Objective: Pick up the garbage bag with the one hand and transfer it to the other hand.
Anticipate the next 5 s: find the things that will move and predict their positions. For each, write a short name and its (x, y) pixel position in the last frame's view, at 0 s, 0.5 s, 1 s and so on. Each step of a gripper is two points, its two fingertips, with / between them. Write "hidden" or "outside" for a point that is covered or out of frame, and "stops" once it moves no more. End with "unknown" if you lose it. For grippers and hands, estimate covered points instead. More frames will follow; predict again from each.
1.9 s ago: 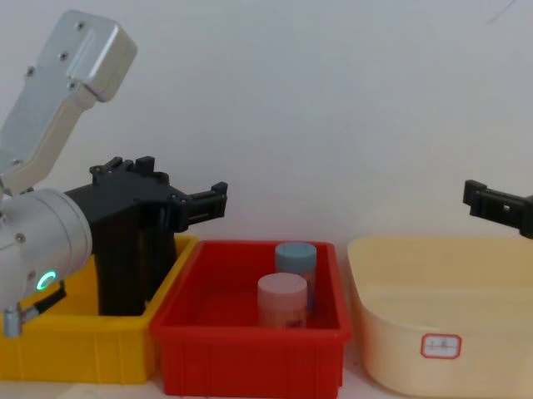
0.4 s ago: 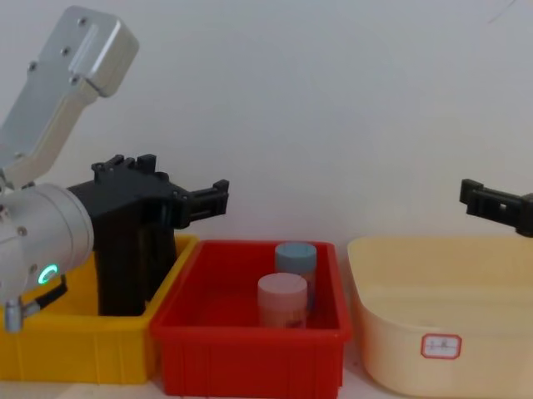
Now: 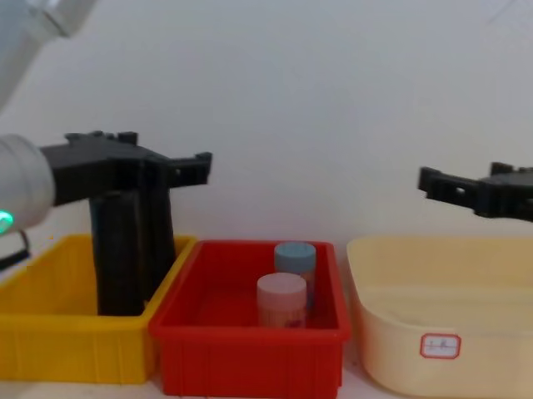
left gripper: (207, 168)/(132, 145) (88, 180)/(16, 162) (49, 189)/(0, 179) (91, 183)/(35, 174) (125, 189)/(73, 180) (139, 207)/(88, 197) (152, 225)/(104, 214) (156, 228)/(115, 218) (157, 227)/(127, 219) (157, 226)/(133, 219) (157, 226)/(133, 219)
right gripper: (423, 180)/(495, 175) (341, 159)/(394, 160) (292, 166)/(339, 164) (272, 183)/(317, 178) (259, 195)/(304, 188) (257, 203)/(302, 196) (254, 212)/(300, 204) (252, 234)/(296, 226) (250, 260)/(291, 250) (250, 281)/(289, 269) (252, 293)/(291, 280)

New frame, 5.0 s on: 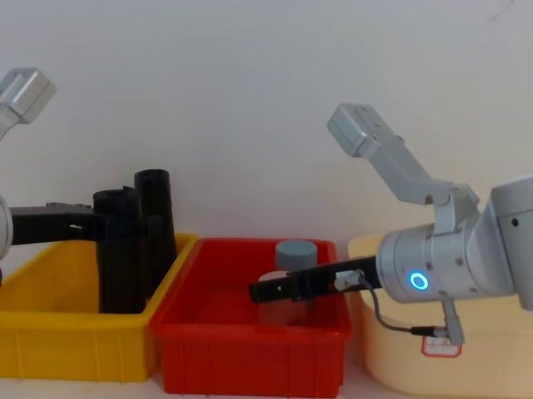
black garbage bag roll: (120, 252) (120, 252) (126, 239) (137, 216) (147, 194) (190, 152) (264, 123) (334, 120) (365, 132) (379, 139) (403, 145)
pink-lidded toothpick jar: (282, 306) (286, 304) (289, 290) (292, 267) (295, 244) (334, 184) (420, 135) (502, 121) hidden hidden hidden
left gripper: (157, 226)/(133, 219) (157, 226)/(133, 219) (162, 208)/(138, 202) (169, 179)/(147, 174) (176, 150)/(155, 146) (217, 103)/(197, 103) (289, 69)/(270, 73) (357, 63)/(338, 67) (391, 77)/(371, 80) (406, 85)/(385, 87) (430, 92)/(409, 93)
right gripper: (252, 293)/(291, 280) (257, 294)/(281, 284) (262, 277)/(279, 270) (266, 249)/(283, 243) (271, 221)/(287, 216) (310, 161)/(326, 158) (395, 113)/(411, 113) (476, 100)/(492, 101) outside outside outside

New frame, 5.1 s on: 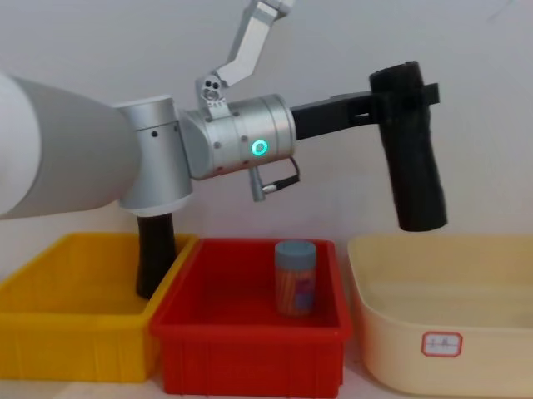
black garbage bag roll: (409, 146) (431, 150) (437, 152) (439, 152) (439, 152) (439, 152) (439, 152) (439, 152) (441, 150) (442, 152) (466, 157)
left gripper: (436, 94)/(414, 95) (460, 97)/(438, 98) (466, 98)/(444, 99) (469, 98)/(446, 99) (469, 99)/(446, 100) (469, 99)/(446, 100) (469, 99)/(446, 100) (469, 99)/(446, 100) (469, 99)/(446, 100) (477, 99)/(434, 101) (481, 99)/(428, 101)
right gripper: outside outside (524, 214)/(531, 204) (478, 224)/(531, 203) (465, 221)/(517, 196) (445, 215)/(497, 191) (418, 208)/(471, 190) (411, 206)/(465, 189) (416, 204)/(438, 196) (417, 204)/(439, 196) (439, 206)/(461, 198)

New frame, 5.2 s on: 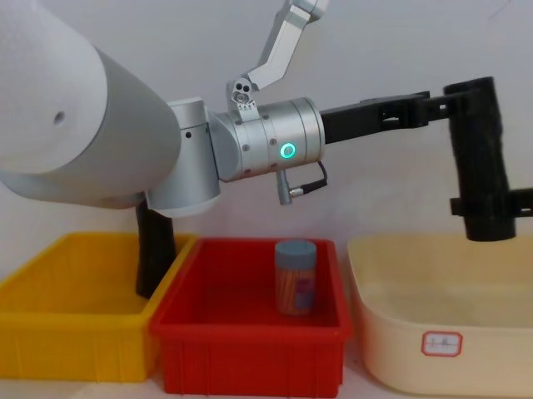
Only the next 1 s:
black garbage bag roll: (481, 160) (495, 270) (488, 301)
right gripper: (453, 207)/(475, 199) (501, 213)/(531, 204) outside

